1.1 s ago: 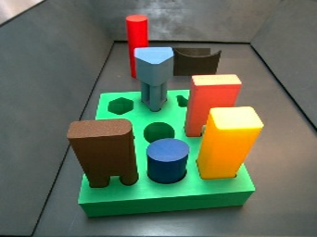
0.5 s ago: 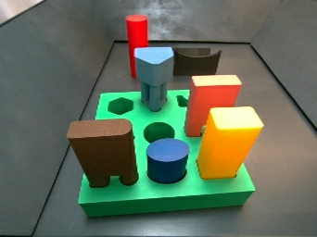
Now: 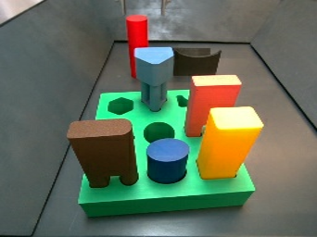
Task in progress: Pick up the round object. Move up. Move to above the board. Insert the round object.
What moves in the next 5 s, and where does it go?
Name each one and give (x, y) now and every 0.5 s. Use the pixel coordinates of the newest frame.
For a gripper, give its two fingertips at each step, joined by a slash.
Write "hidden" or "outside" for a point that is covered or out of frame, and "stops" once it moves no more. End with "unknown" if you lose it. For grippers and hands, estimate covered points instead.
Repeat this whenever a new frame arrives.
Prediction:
red cylinder: (138, 47) (138, 47) (140, 47) (144, 47) (144, 44) (144, 34) (138, 19) (133, 8) (137, 2) (143, 5) (145, 21)
gripper: (162, 15)/(128, 15) (156, 25)/(123, 26) (155, 34)/(136, 34) (152, 35)/(137, 35) (153, 33)/(138, 33) (153, 18)/(138, 19) (147, 1)/(129, 0) outside outside outside outside

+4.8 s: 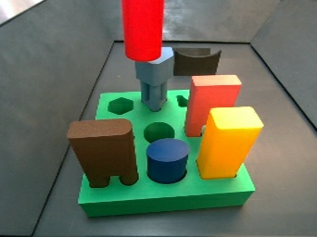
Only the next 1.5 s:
red cylinder: (143, 10) (148, 36) (153, 63) (158, 90)
gripper: outside (166, 8)/(131, 6) (175, 61)/(145, 60) (175, 74)/(147, 72)

